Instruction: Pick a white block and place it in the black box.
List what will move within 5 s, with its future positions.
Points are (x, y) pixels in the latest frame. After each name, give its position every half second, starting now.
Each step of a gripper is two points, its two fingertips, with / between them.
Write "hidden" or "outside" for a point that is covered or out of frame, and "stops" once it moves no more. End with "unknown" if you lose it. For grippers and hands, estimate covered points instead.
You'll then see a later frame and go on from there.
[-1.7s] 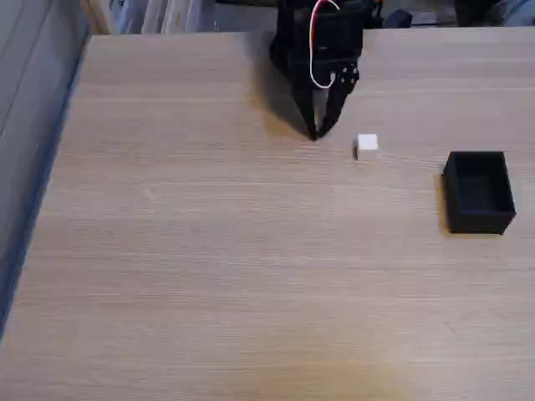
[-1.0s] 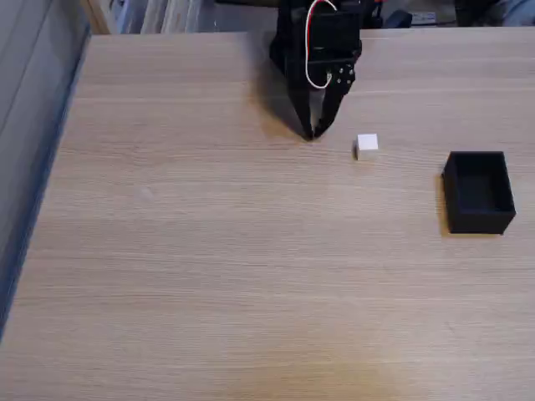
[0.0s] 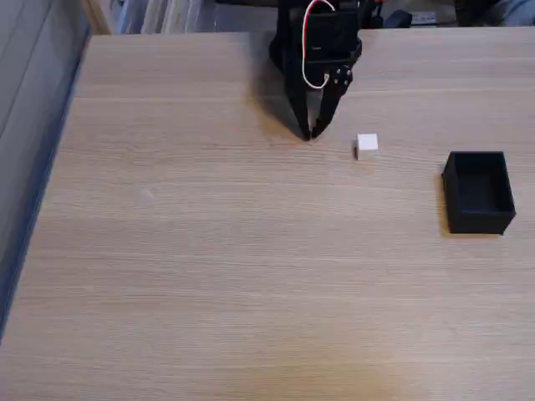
gripper: (312, 137)/(312, 137) (310, 137)/(310, 137) (309, 137)/(309, 137) (312, 124)/(312, 124) (309, 108)/(343, 106) (318, 106)/(355, 103) (339, 107)/(377, 104) (346, 116)/(385, 115) (353, 138)/(389, 138) (354, 148)/(389, 150) (351, 145)/(384, 148)

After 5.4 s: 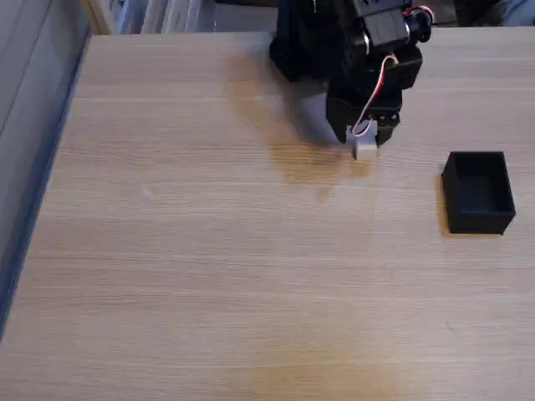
white block: (366, 147) (366, 147) (360, 148) (421, 135) (482, 122) (514, 123) (500, 147) (487, 171) (479, 185) stops
gripper: (347, 143)/(376, 145) (348, 144)/(376, 146) (352, 148)/(366, 148) (370, 143)/(384, 140) (474, 115)/(486, 106) (497, 143)/(511, 135) (487, 165)/(510, 156) (463, 162)/(466, 161) (347, 151)/(347, 151) (302, 146)/(302, 146) (312, 137)/(312, 137)

